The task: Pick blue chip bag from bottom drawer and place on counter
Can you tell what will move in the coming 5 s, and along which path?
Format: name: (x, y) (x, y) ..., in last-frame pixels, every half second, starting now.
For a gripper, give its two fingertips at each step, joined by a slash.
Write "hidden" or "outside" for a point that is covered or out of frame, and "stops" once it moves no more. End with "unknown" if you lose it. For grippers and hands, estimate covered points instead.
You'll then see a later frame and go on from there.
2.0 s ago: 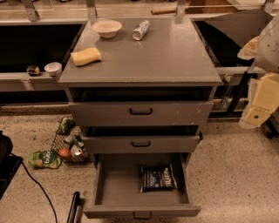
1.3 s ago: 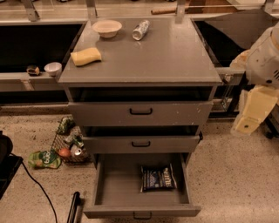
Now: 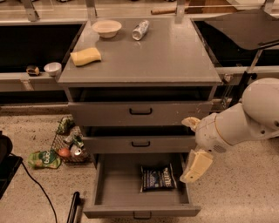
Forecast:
robot gripper with yellow fingers: (182, 122)/(182, 180) (180, 125)/(181, 179) (177, 128)/(181, 179) (176, 133)/(181, 180) (176, 141)/(181, 185) (176, 142)/(180, 186) (173, 147)/(176, 189) (169, 153)/(172, 193) (167, 157)/(167, 194) (165, 159)/(164, 194) (163, 160)/(163, 194)

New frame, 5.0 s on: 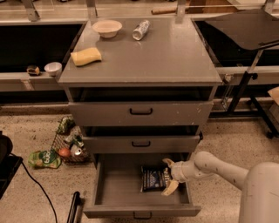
blue chip bag: (158, 178) (158, 178) (158, 178) (157, 180) (156, 182) (157, 181) (160, 180) (165, 178) (164, 178) (167, 174) (172, 167)
robot gripper with yellow fingers: (163, 160)/(163, 194) (163, 163)/(161, 196) (162, 165)/(160, 196) (160, 169)/(158, 193) (158, 172)/(157, 189) (159, 173)/(158, 187) (162, 174)/(161, 184) (168, 172)/(168, 184) (168, 172)/(168, 184) (170, 169)/(172, 181) (176, 163)/(179, 175)

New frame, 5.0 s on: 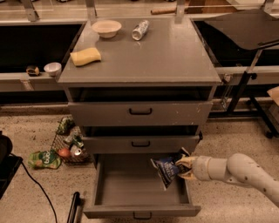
blue chip bag: (172, 167) (176, 157) (180, 147) (182, 138) (185, 121) (189, 100) (190, 88) (195, 56) (199, 33) (198, 21) (192, 19)
robot gripper with yellow fingers: (176, 163)/(179, 175) (180, 153)/(184, 165) (183, 143)/(187, 155) (186, 134)/(191, 146) (189, 118)/(194, 129) (191, 98)/(198, 109) (193, 85)/(201, 95) (199, 55)/(208, 66) (203, 34)/(212, 45) (203, 22)/(212, 33) (197, 20)/(206, 30)

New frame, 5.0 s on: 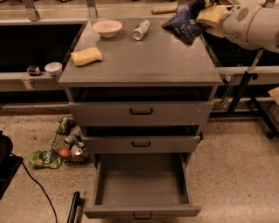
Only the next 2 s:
blue chip bag: (192, 19) (171, 24) (156, 24) (154, 29) (157, 46)
robot gripper with yellow fingers: (197, 20)/(206, 30) (175, 24)/(185, 31) (160, 23)/(170, 29) (155, 22)/(166, 29) (149, 21)/(163, 32)

